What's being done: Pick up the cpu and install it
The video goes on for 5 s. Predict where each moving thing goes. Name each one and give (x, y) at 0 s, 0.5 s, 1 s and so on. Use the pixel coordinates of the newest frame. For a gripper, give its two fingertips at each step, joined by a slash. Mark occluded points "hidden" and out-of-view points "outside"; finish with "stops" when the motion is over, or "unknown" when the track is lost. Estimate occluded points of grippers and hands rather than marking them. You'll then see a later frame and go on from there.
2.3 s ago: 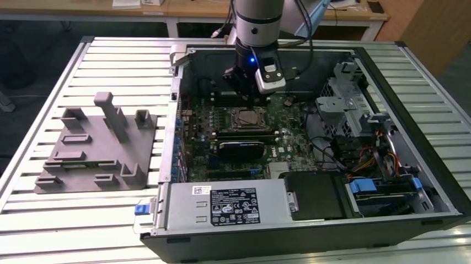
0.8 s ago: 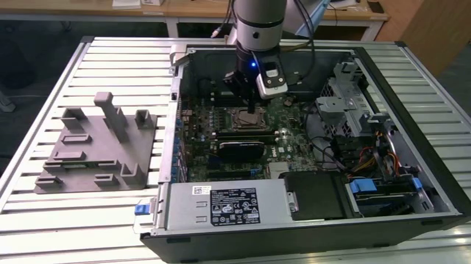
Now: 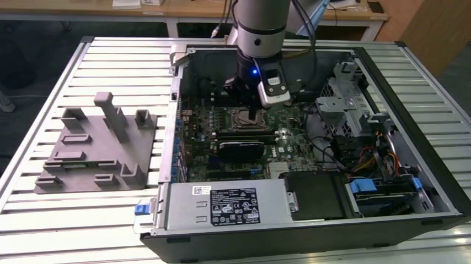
gripper: (252, 124)/(252, 123) (252, 125)/(252, 125) (252, 127)/(252, 127) (250, 129)/(250, 129) (247, 131)/(247, 131) (245, 132)/(245, 132) (243, 133)/(243, 133) (242, 134)/(242, 134) (241, 133)/(240, 133) stops

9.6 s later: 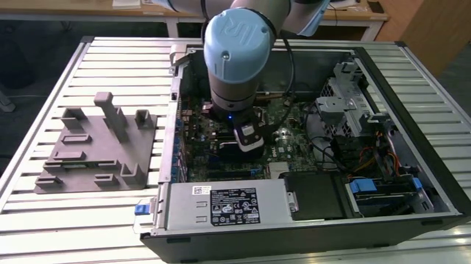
gripper: (232, 131)/(232, 131) (232, 128)/(232, 127) (233, 125)/(232, 125) (233, 127)/(232, 127) (233, 125)/(232, 125) (234, 123)/(234, 123) (238, 123)/(237, 123) (241, 124)/(241, 124) (244, 124)/(243, 124) (246, 123)/(246, 123) (248, 120)/(248, 120)

